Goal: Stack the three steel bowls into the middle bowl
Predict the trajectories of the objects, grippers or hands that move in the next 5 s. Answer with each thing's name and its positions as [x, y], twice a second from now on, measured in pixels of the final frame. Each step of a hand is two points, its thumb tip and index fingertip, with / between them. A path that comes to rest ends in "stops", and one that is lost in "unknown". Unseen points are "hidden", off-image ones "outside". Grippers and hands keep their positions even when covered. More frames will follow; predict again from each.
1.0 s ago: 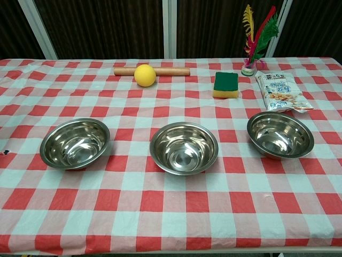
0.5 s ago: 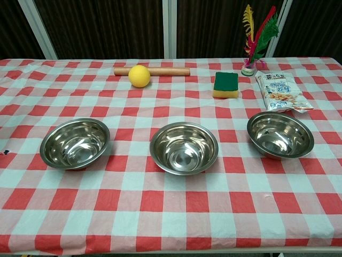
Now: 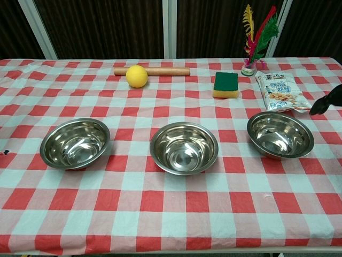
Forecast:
steel bowl: [280, 135] [280, 135] [280, 135] [280, 134] [279, 131] [275, 110] [213, 118] [185, 148] stops
right robot hand: [341, 156]/[311, 114] [321, 170]/[286, 133] [296, 165]/[269, 139] [288, 158]/[282, 148] [285, 152]/[284, 145] [279, 133]/[278, 125] [225, 144]/[222, 136] [216, 158]/[197, 145] [237, 152]/[177, 97] outside outside

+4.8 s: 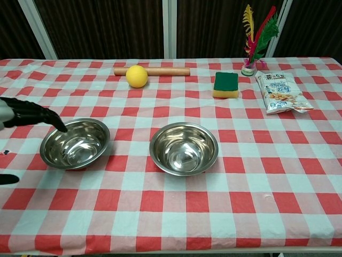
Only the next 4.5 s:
steel bowl: [75, 144] [75, 144] [73, 143] [79, 141] [95, 127] [152, 120] [182, 135] [186, 147] stops
left robot hand: [18, 179]/[66, 131] [49, 182]/[84, 153] [58, 171]/[76, 156] [68, 167]/[64, 160] [84, 156]/[74, 149] [140, 151]/[135, 143] [156, 156]/[179, 134] [105, 125]/[142, 90] outside outside

